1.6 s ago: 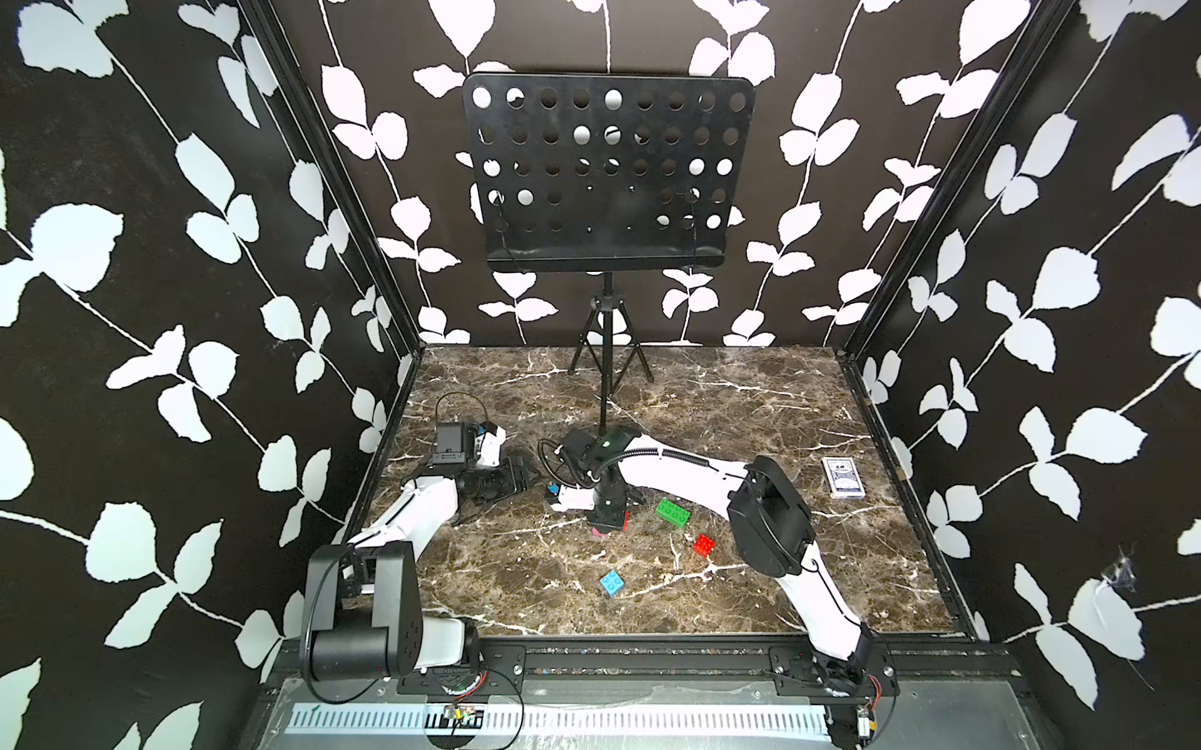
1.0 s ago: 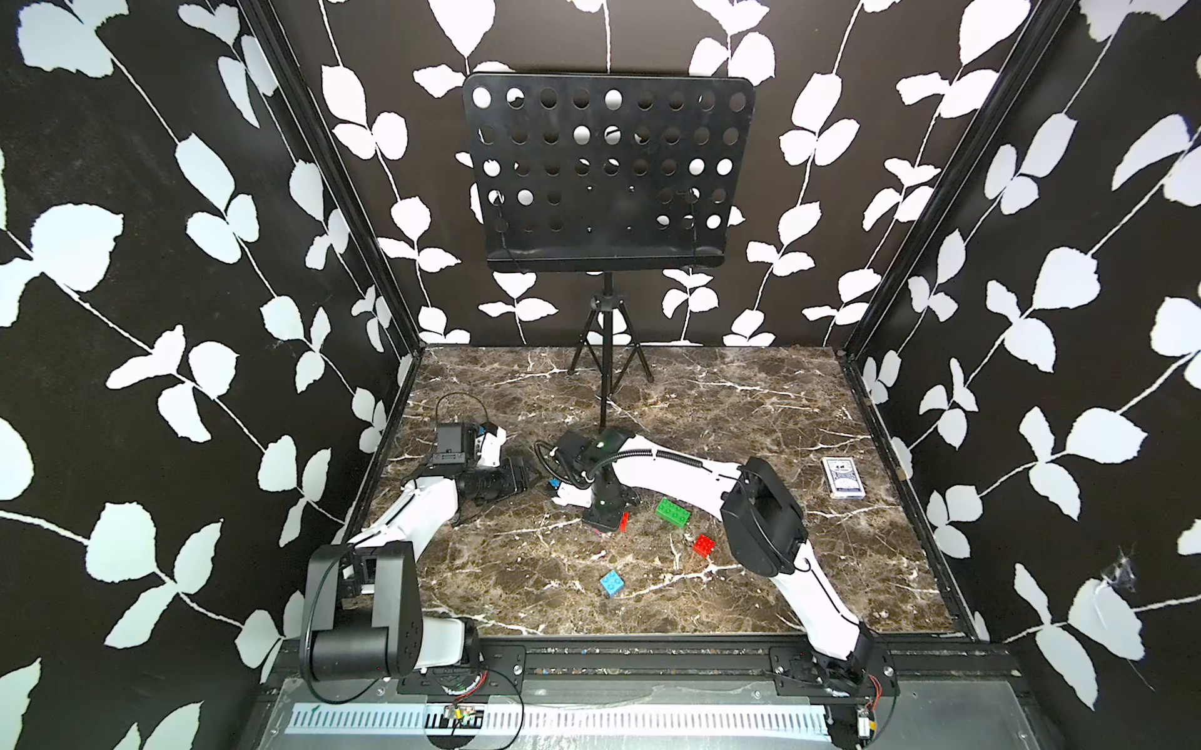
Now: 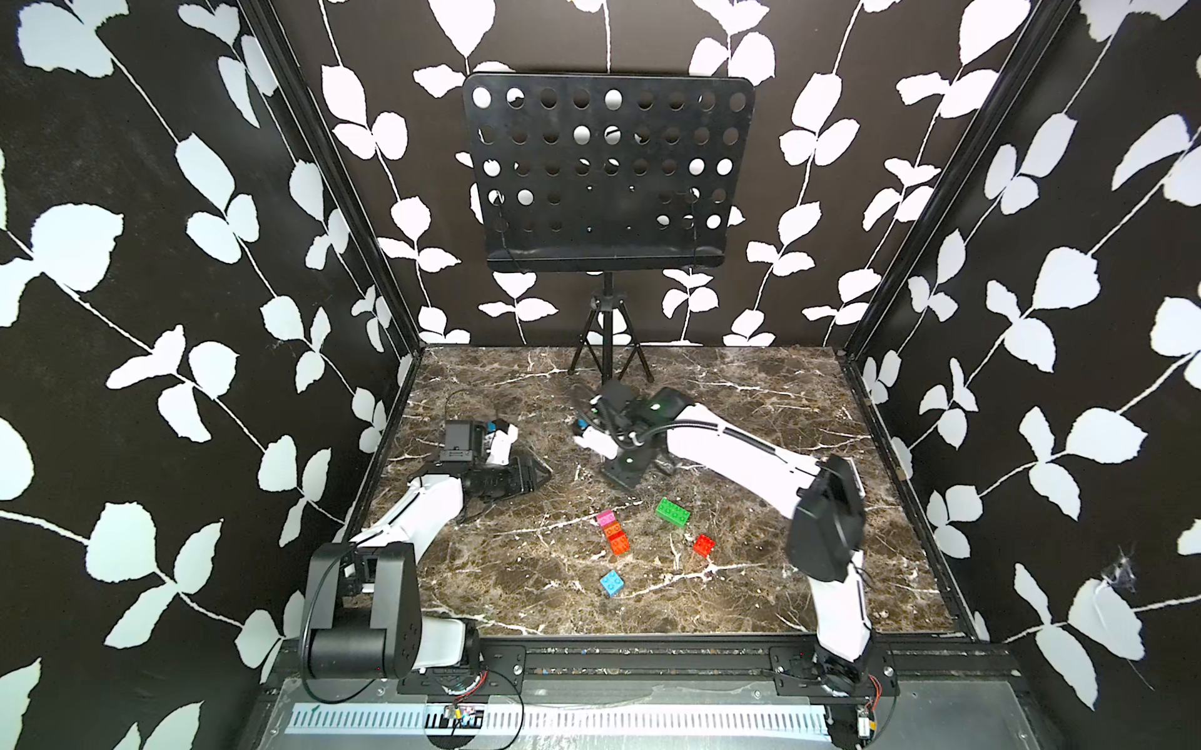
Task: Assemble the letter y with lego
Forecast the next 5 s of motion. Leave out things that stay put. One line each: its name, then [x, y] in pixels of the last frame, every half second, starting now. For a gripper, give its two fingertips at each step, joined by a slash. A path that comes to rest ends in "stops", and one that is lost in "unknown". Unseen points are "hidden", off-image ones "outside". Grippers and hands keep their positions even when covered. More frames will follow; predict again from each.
green lego brick: [674, 512] [674, 512] [674, 512] [681, 523] hidden [670, 534] stops
right gripper: [617, 493]/[631, 484] [646, 508]/[659, 496] [666, 519]/[679, 504] [674, 527]/[687, 514] [666, 546]/[676, 527] [635, 570]/[647, 555] [619, 585]/[636, 568] [611, 593]/[623, 575] [618, 586]/[629, 569] [653, 540]/[662, 523] [655, 544]/[664, 525]

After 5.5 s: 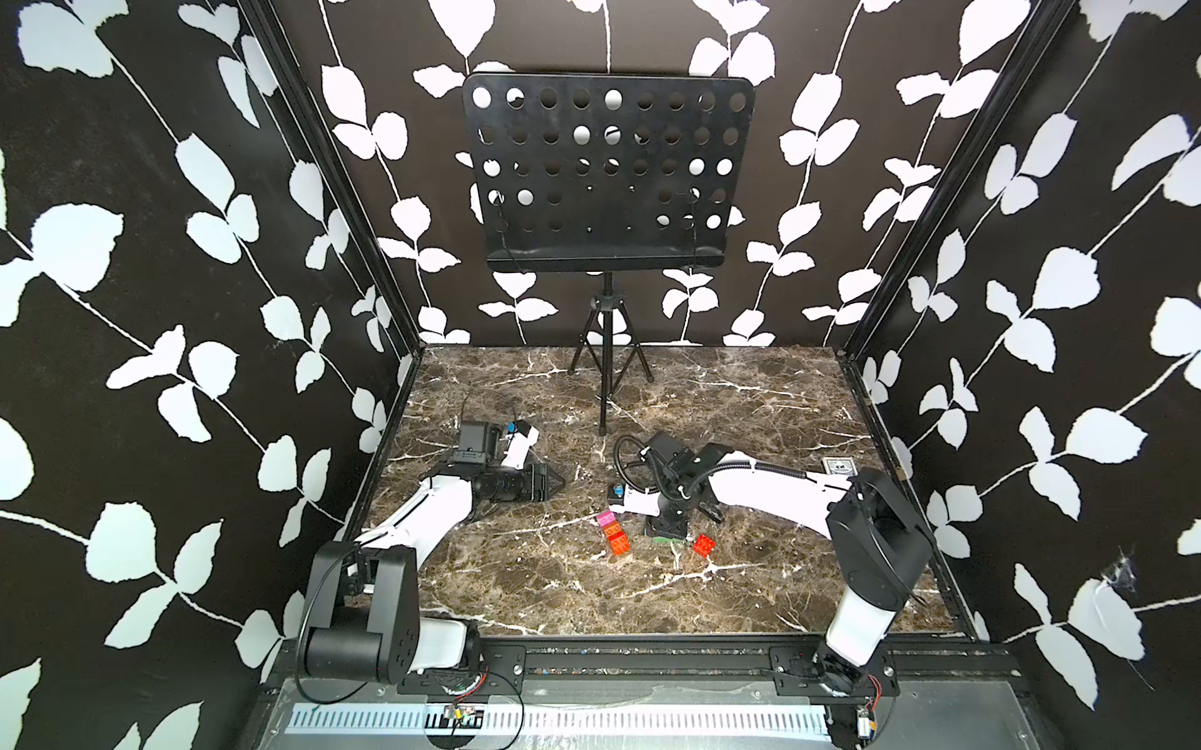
right gripper: [655, 538]/[664, 521] [655, 538]/[666, 521] [654, 537]/[666, 521] [651, 533]/[666, 520] [659, 528]/[672, 515] [704, 519]/[701, 501] [705, 541]/[710, 528] [703, 547]/[721, 542] [704, 551]/[722, 547] [693, 545]/[710, 537] [681, 550]/[696, 539]

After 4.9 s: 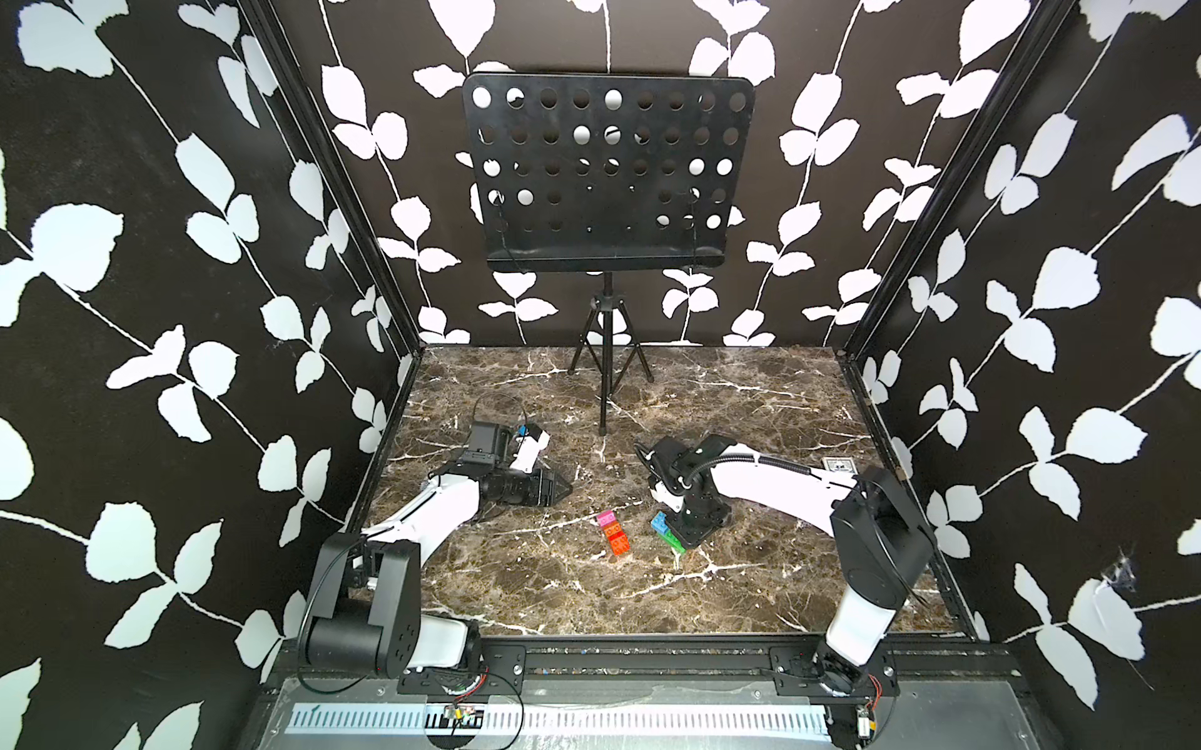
green lego brick: [674, 536] [672, 538] [673, 539] [694, 530] [708, 521] [708, 519] [708, 519] [708, 519] hidden hidden hidden
light blue lego brick: [662, 523] [662, 523] [664, 523] [683, 512] [697, 504] [698, 504] [698, 504] hidden hidden hidden hidden
left gripper: [572, 486]/[572, 493] [572, 486]/[572, 493] [572, 486]/[572, 493] [576, 488]/[575, 495] [608, 484]/[604, 492] [633, 496]/[627, 505] [632, 520]/[625, 530] [612, 536]/[602, 547] stops
right gripper: [681, 549]/[696, 538] [681, 552]/[696, 541] [682, 555]/[697, 543] [699, 547]/[714, 534] [706, 525]/[708, 508] [697, 518]/[690, 500] [684, 520]/[676, 504] [655, 521]/[649, 510] [634, 537]/[631, 527] stops

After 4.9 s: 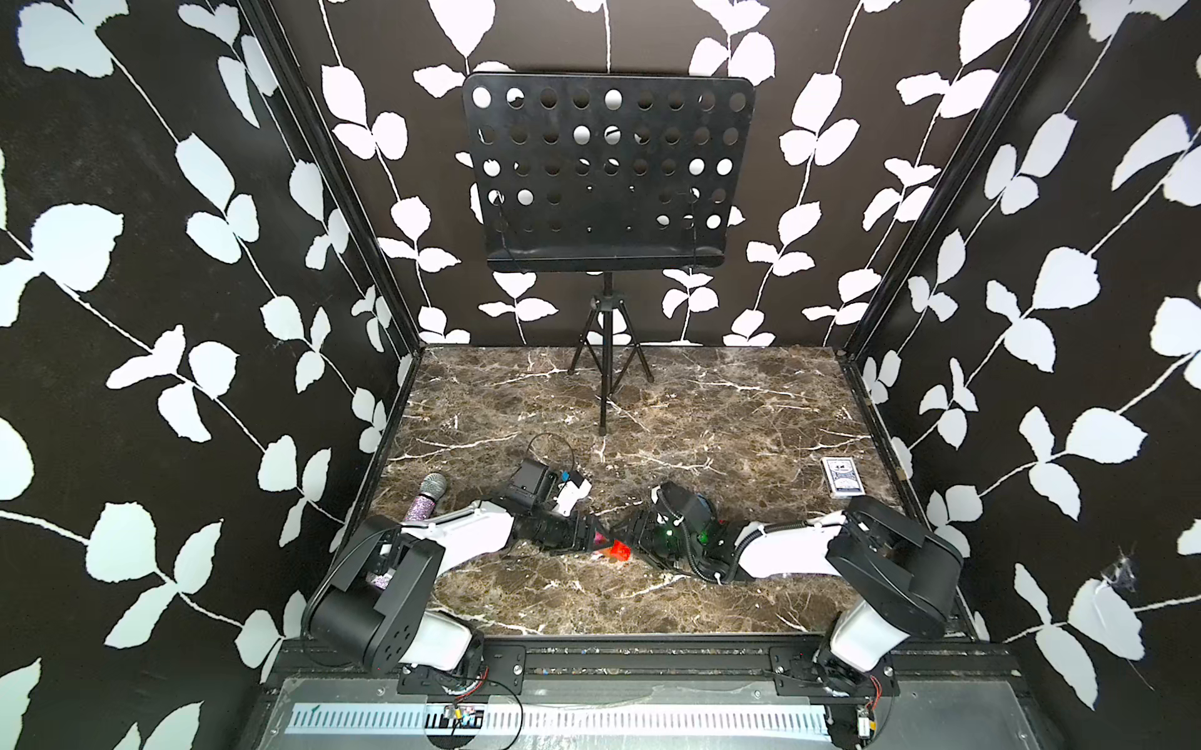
pink, red and orange lego assembly: [610, 547] [615, 546] [617, 547] [623, 555] [630, 543] [637, 525] stops
left gripper: [614, 536]/[606, 549] [623, 524]/[617, 534] [620, 541]/[613, 553] [639, 562]/[631, 574] [648, 529]/[641, 540] [653, 483]/[647, 493] [666, 478]/[659, 488] [667, 500]/[659, 509] [650, 503]/[643, 514] [633, 506]/[626, 516] [626, 515]/[621, 524]
right gripper: [625, 546]/[621, 534] [640, 525]/[637, 512] [644, 515]/[640, 504] [666, 511]/[662, 499] [670, 511]/[666, 501] [667, 513]/[663, 503] [667, 513]/[664, 502] [668, 513]/[664, 503] [658, 512]/[654, 502] [647, 511]/[643, 501] [646, 513]/[643, 503]

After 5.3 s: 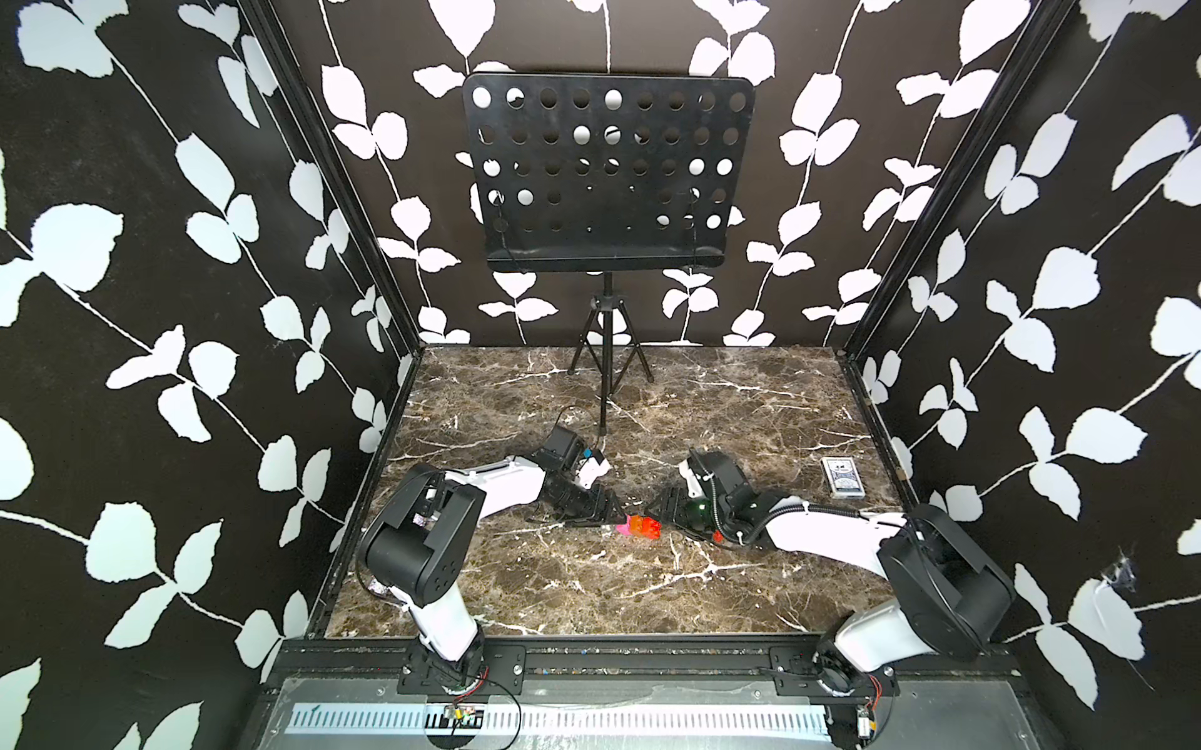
left gripper: [629, 514]/[623, 523] [630, 514]/[625, 525] [629, 515]/[623, 525] [625, 517]/[619, 527] [625, 517]/[619, 527] [621, 516]/[618, 527] [621, 514]/[616, 527] [614, 517]/[608, 530] [611, 517]/[606, 530] stops

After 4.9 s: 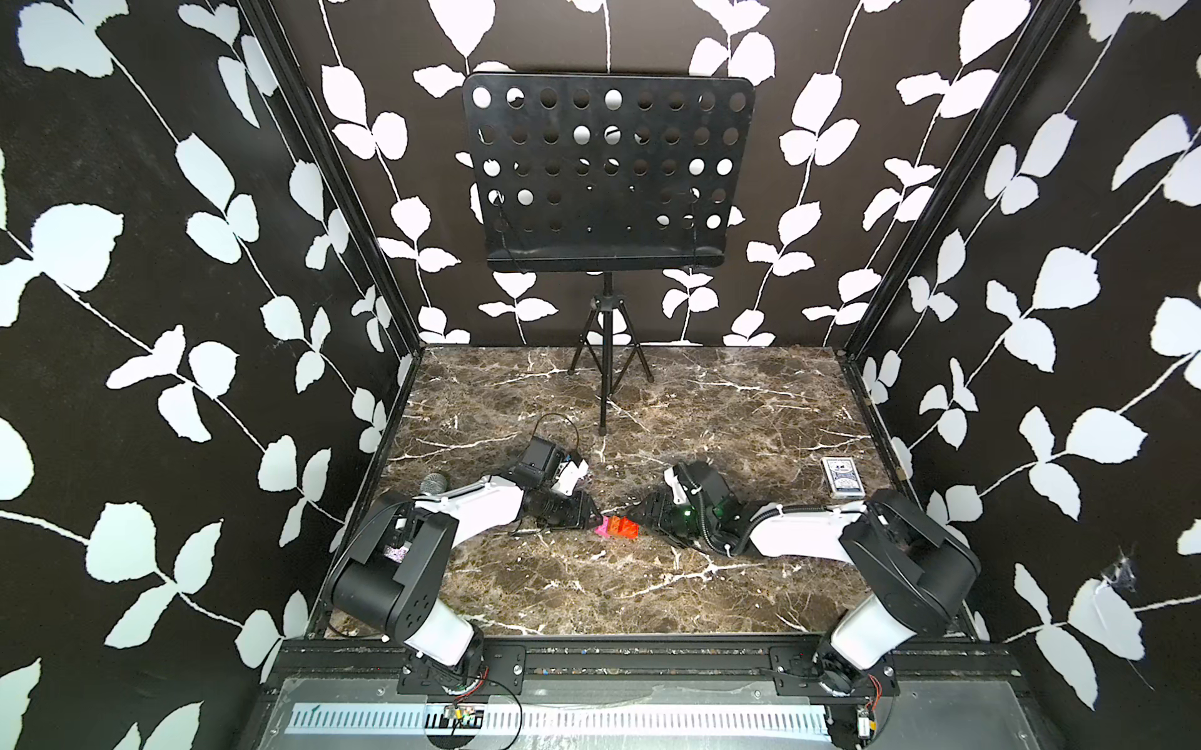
left gripper: [604, 516]/[599, 527] [601, 519]/[597, 528] [603, 517]/[598, 528] [605, 515]/[599, 526] [608, 512]/[600, 525] [611, 516]/[603, 529] [614, 519]/[606, 532] [615, 518]/[609, 531] [622, 513]/[614, 526] stops
right gripper: [629, 519]/[625, 510] [616, 523]/[612, 513] [612, 520]/[609, 511] [610, 517]/[607, 508] [608, 514]/[606, 504] [609, 514]/[606, 504] [610, 514]/[606, 504] [638, 500]/[634, 490] [684, 501]/[681, 487] [697, 519]/[706, 506] [698, 527]/[713, 514]

